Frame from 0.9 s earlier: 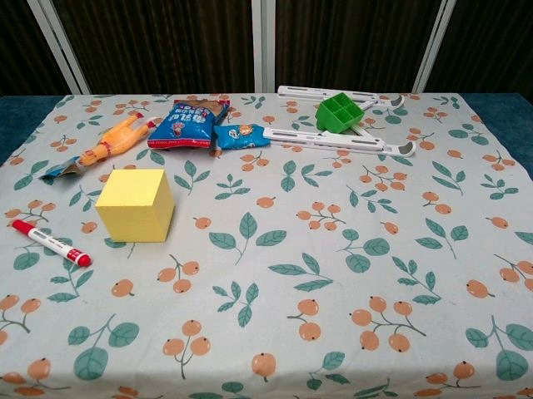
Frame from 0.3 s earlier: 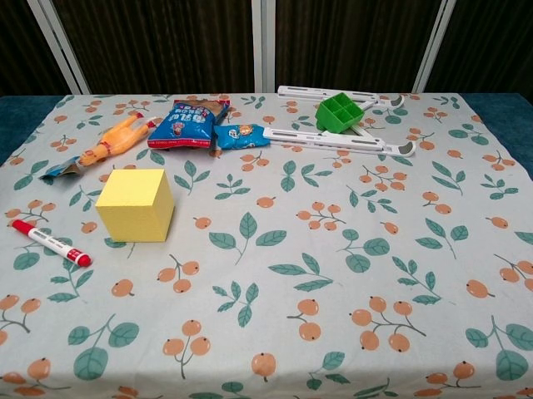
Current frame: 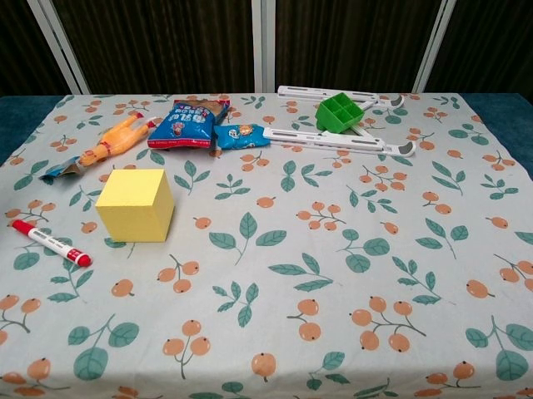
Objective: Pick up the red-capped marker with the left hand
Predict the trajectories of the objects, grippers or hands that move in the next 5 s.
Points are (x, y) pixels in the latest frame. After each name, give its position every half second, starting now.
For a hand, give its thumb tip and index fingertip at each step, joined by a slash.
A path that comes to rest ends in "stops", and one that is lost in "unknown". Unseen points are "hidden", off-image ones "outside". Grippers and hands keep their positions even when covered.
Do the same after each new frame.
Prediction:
red-capped white marker: (52, 243) (52, 243) (52, 243) (52, 243) (52, 243) (49, 242) (25, 229) (29, 216) (58, 209) (94, 207) (137, 200)
yellow cube: (136, 205) (136, 205) (136, 205) (136, 205) (136, 205) (136, 205) (136, 205) (136, 205) (141, 205) (168, 203) (207, 199)
left five-fingered robot hand: outside (0, 229)/(28, 194) (25, 247)/(55, 219) (33, 249)/(49, 229) (39, 248)/(44, 233) (39, 248)/(36, 234) (14, 239)/(8, 221) (16, 225)/(7, 210) (49, 217)/(40, 203) (85, 215)/(78, 200) (125, 208)/(117, 193)

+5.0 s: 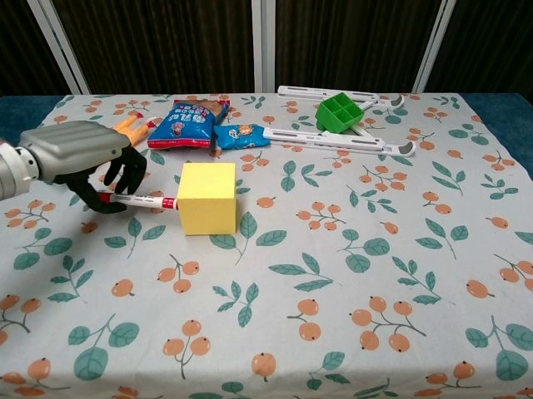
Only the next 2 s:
red-capped white marker: (137, 200) (183, 193) (224, 190) (254, 184) (191, 167)
yellow cube: (207, 199) (254, 194) (299, 191) (329, 186) (327, 188)
left five-fingered robot hand: (125, 208)/(117, 193) (169, 199)/(161, 185) (219, 196)/(204, 180) (245, 189)/(235, 174) (180, 175)/(171, 159)

